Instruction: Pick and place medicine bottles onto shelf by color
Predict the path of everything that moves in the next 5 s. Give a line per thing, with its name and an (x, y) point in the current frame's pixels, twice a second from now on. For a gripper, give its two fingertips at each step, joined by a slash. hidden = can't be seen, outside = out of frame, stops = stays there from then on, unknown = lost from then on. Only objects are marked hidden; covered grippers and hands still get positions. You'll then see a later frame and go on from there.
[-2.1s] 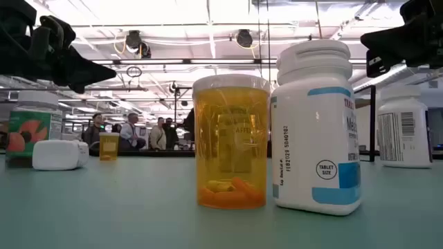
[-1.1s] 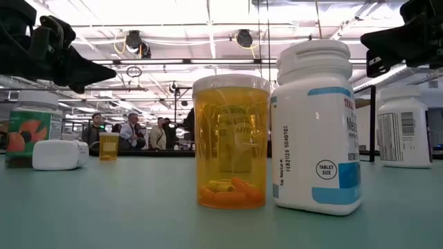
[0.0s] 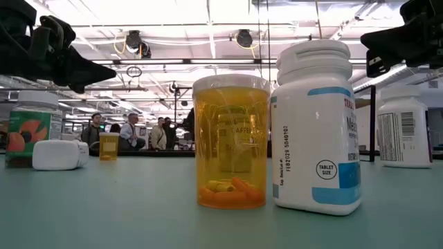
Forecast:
small amber pill bottle: (109, 147) (109, 147) (109, 147) (109, 147) (109, 147) (109, 147) (109, 147) (109, 147) (109, 147) (112, 140) (131, 108)
robot's left gripper: (117, 75)/(116, 74) (118, 71)/(118, 71) (118, 68)/(118, 68) (118, 47)/(118, 46) (126, 55)/(127, 54) (131, 79)/(140, 78) (122, 101)/(135, 99) (106, 128)/(123, 128) (102, 140)/(119, 141) (105, 141)/(116, 142) (132, 96)/(142, 95)
robot's right gripper: (364, 52)/(364, 52) (364, 48)/(364, 48) (363, 40)/(363, 40) (348, 35)/(345, 40) (343, 36)/(341, 48) (339, 46)/(339, 57) (334, 60)/(335, 69) (332, 66)/(333, 75) stops

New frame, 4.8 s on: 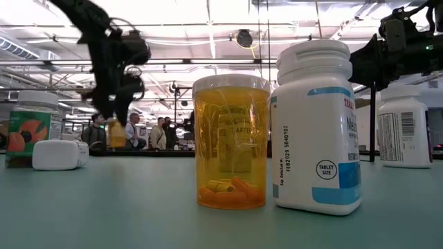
small amber pill bottle: (116, 133) (152, 70) (195, 63) (215, 72) hidden hidden hidden hidden hidden hidden hidden
robot's left gripper: (115, 125)/(126, 125) (152, 68)/(161, 66) (194, 60)/(203, 58) (214, 77)/(223, 75) (218, 93)/(226, 92) (218, 93)/(226, 92) (215, 93)/(227, 91) (204, 52)/(215, 47) (174, 57)/(185, 55) (139, 99)/(140, 98) (79, 102)/(84, 104)

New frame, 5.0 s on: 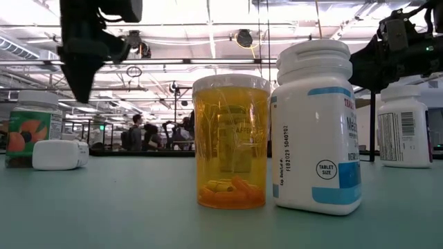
green-labeled gummy bottle: (35, 129) (35, 129) (34, 129) (32, 129) (31, 129) (62, 119) (131, 90) (178, 63) (209, 56) (220, 71) (219, 84)
white bottle with blue label: (61, 155) (61, 155) (61, 155) (61, 155) (61, 155) (72, 155) stops
robot's left gripper: (79, 102)/(84, 104) (55, 97)/(55, 96) (48, 94)/(48, 95) (36, 109)/(33, 116) (36, 111)/(36, 114) (66, 100)/(72, 99) (131, 70)/(138, 65) (177, 51)/(182, 46) (202, 39)/(208, 35) (213, 66)/(219, 64) (212, 70)/(218, 68)

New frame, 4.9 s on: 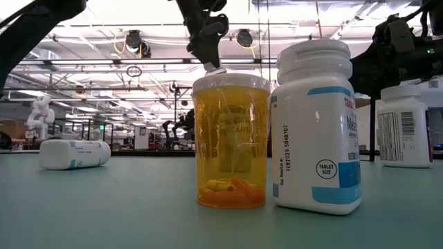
white bottle with blue label: (74, 155) (74, 155) (74, 155) (74, 155) (74, 155) (74, 155) (74, 155) (71, 155) (61, 155) stops
robot's left gripper: (212, 70)/(218, 68) (212, 70)/(218, 68) (212, 70)/(220, 67) (216, 68)/(225, 65) (206, 47)/(215, 44) (185, 60)/(194, 60) (147, 96)/(160, 97) (92, 146)/(105, 147) (91, 153)/(100, 149) (81, 123)/(93, 119) (62, 124)/(71, 118)
robot's right gripper: (331, 74)/(331, 85) (331, 74)/(331, 85) (331, 74)/(331, 85) (331, 74)/(331, 85) (331, 74)/(331, 85) (331, 74)/(331, 85) (331, 76)/(331, 88) (331, 76)/(331, 87) (331, 76)/(331, 87) (335, 71)/(331, 85) (346, 69)/(335, 84)

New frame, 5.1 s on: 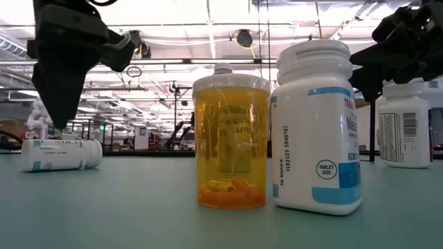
white bottle with blue label: (61, 155) (65, 154) (68, 155) (86, 153) (155, 123) (225, 32) (233, 1) (256, 3) (267, 7) (279, 10) (266, 41)
robot's left gripper: (62, 129)/(70, 122) (54, 143)/(61, 143) (62, 142)/(68, 146) (57, 167)/(59, 171) (151, 143)/(151, 135) (240, 39)/(237, 20) (249, 9)/outside (273, 12)/outside (281, 17)/outside (277, 42)/(255, 2) (254, 24)/(257, 6)
robot's right gripper: (347, 68)/(336, 84) (347, 65)/(335, 81) (345, 49)/(332, 64) (345, 40)/(332, 55) (358, 17)/(337, 35) (338, 0)/(318, 22) outside/(282, 6) outside outside outside/(265, 2) (269, 39)/(261, 48)

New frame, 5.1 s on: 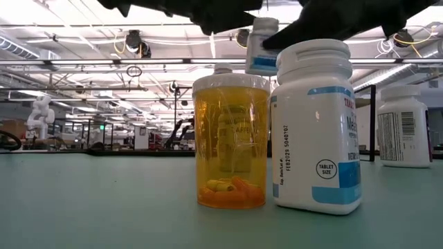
white bottle with blue label: (264, 47) (260, 39) (257, 42) (245, 56) (233, 69) (226, 77) hidden hidden hidden hidden hidden
robot's left gripper: (258, 19)/(262, 4) (261, 27)/(268, 15) (265, 28)/(271, 18) (260, 28)/(265, 18) (237, 51)/(241, 47) (231, 69)/(235, 65) (231, 74)/(236, 72) (227, 80)/(231, 78) (223, 78)/(227, 76) (219, 85)/(225, 82) (216, 80)/(223, 76)
robot's right gripper: (263, 46)/(259, 53) (258, 36)/(256, 44) (257, 38)/(256, 45) (260, 42)/(260, 48) (274, 40)/(275, 46) (275, 41)/(276, 47) (275, 41)/(276, 47) (274, 41)/(276, 47) (274, 41)/(275, 47) (273, 38)/(274, 46) (272, 35)/(273, 41)

